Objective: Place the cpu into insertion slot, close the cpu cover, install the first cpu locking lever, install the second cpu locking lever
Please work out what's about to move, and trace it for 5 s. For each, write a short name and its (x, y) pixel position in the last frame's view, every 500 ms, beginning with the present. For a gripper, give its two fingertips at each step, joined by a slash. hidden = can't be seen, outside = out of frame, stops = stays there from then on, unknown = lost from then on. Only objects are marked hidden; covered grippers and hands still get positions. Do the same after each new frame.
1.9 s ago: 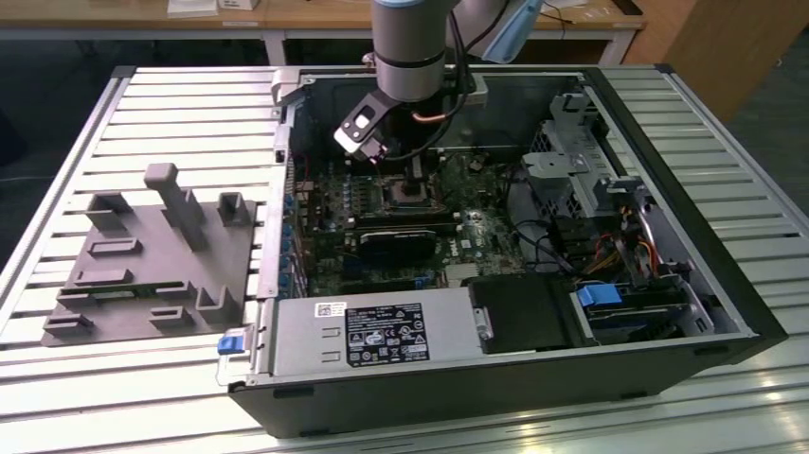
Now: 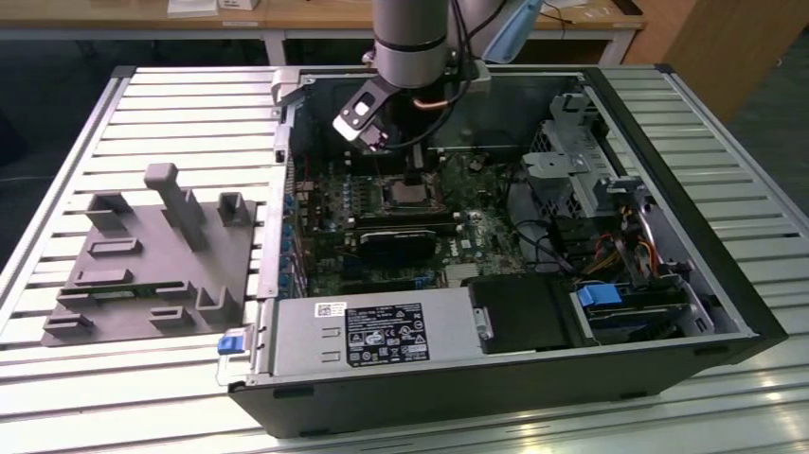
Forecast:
gripper: (415, 183)/(415, 183) (416, 175)/(416, 175) (417, 166)/(417, 166) (417, 163)/(417, 163) (417, 163)/(417, 163) (417, 163)/(417, 163) (417, 163)/(417, 163) (418, 160)/(418, 160) (421, 160)/(421, 160) (432, 160)/(432, 160) (444, 159)/(444, 159)

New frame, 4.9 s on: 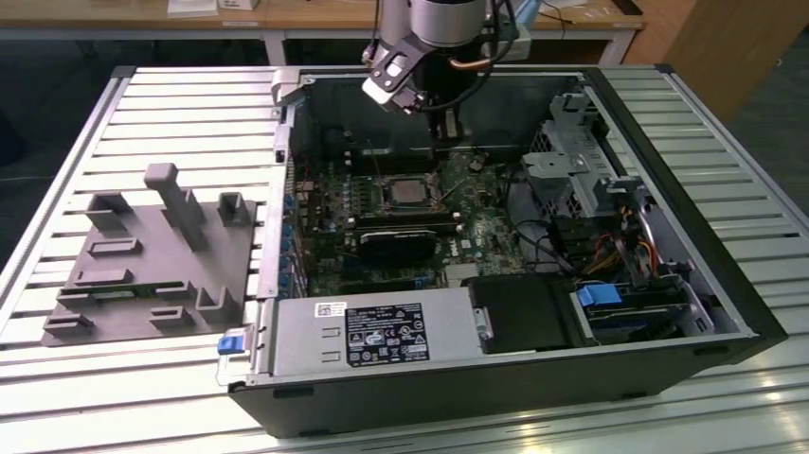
gripper: (442, 159)/(442, 159) (453, 159)/(453, 159) (463, 158)/(463, 158) (473, 158)/(473, 158) (480, 158)/(480, 158) (481, 160)/(481, 160) (480, 165)/(480, 165) (480, 167)/(480, 167) (477, 167)/(477, 167) (471, 168)/(471, 168) (470, 168)/(470, 168)

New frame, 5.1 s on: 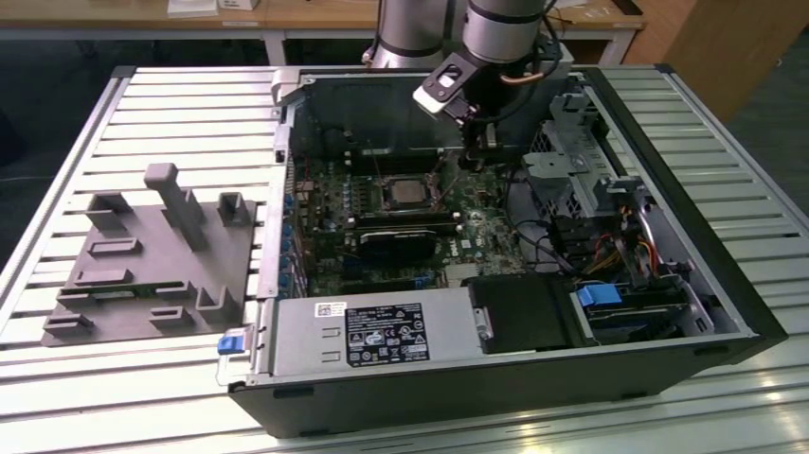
metal CPU cover: (445, 182) (440, 181) (436, 180) (432, 180) (424, 184) (416, 188) (410, 192) stops
gripper: (469, 168)/(469, 168) (463, 168)/(463, 168) (458, 168)/(457, 168) (453, 169)/(453, 169) (450, 169)/(450, 169) (448, 169)/(448, 169) (446, 169)/(446, 169) (443, 169)/(442, 169) (437, 170)/(437, 170) (432, 171)/(432, 171) (429, 171)/(429, 171)

